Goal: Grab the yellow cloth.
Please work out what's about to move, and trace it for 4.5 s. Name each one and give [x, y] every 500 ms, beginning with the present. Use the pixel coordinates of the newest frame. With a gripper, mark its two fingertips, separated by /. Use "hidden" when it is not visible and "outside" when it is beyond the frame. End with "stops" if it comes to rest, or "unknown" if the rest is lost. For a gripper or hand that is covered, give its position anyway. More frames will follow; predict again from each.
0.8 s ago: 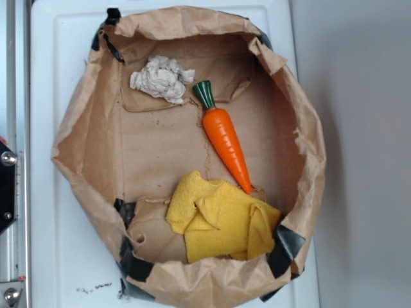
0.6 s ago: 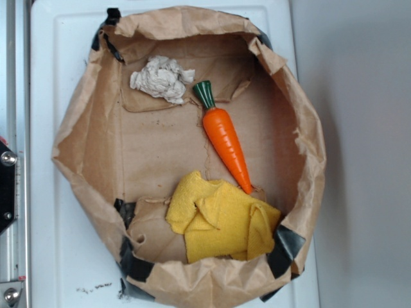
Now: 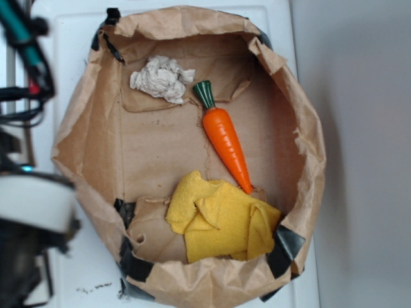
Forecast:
yellow cloth: [222, 219] [222, 219] [222, 219] [222, 219] [222, 219] [222, 219] [222, 219] [223, 219] hidden [217, 207]
black robot gripper: [13, 189]/[8, 273] [112, 181]/[107, 261] [141, 130]/[126, 204] [143, 119]/[132, 191] [134, 137]/[131, 205] [147, 156]/[147, 218] [194, 174]/[190, 227] [207, 188]/[201, 226] [215, 199]/[212, 220] [221, 182]/[220, 197]

